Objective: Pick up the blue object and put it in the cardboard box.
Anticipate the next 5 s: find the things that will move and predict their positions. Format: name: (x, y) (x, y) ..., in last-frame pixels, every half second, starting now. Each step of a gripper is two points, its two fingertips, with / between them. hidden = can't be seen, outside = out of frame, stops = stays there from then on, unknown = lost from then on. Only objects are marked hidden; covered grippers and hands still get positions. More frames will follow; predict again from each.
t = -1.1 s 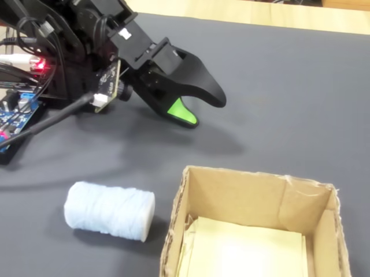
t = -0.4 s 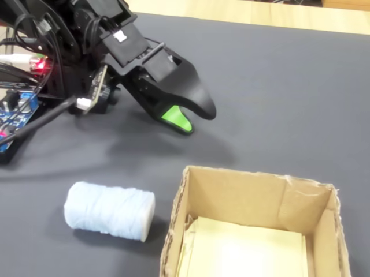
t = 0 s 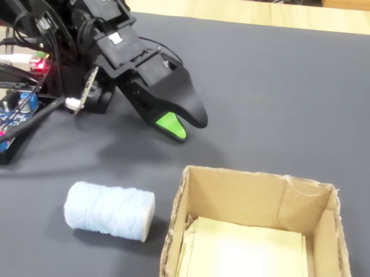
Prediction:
light blue spool of thread: (109, 211) (109, 211) (109, 211) (109, 211) (109, 211) (109, 211) (106, 210) (114, 174) (158, 135) (237, 214) (262, 259)
black robot gripper: (202, 125)/(183, 138) (188, 137)/(174, 145) (162, 137)/(157, 135) (136, 158)/(141, 144) (111, 199)/(128, 170) (94, 237)/(110, 193) (94, 235)/(108, 196) (107, 192)/(114, 180) (157, 144)/(156, 157) (218, 131)/(206, 159) (249, 100)/(231, 138)

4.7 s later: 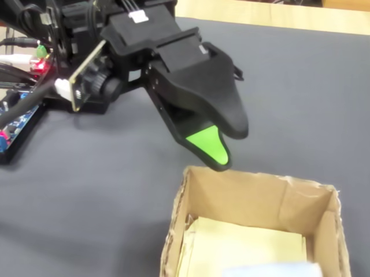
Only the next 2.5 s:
light blue spool of thread: (272, 276) (256, 248) stops
black robot gripper: (240, 136)/(223, 166) (255, 76)/(237, 119) (248, 74)/(226, 113) (241, 72)/(214, 107) (235, 78)/(206, 110) (231, 84)/(200, 113)

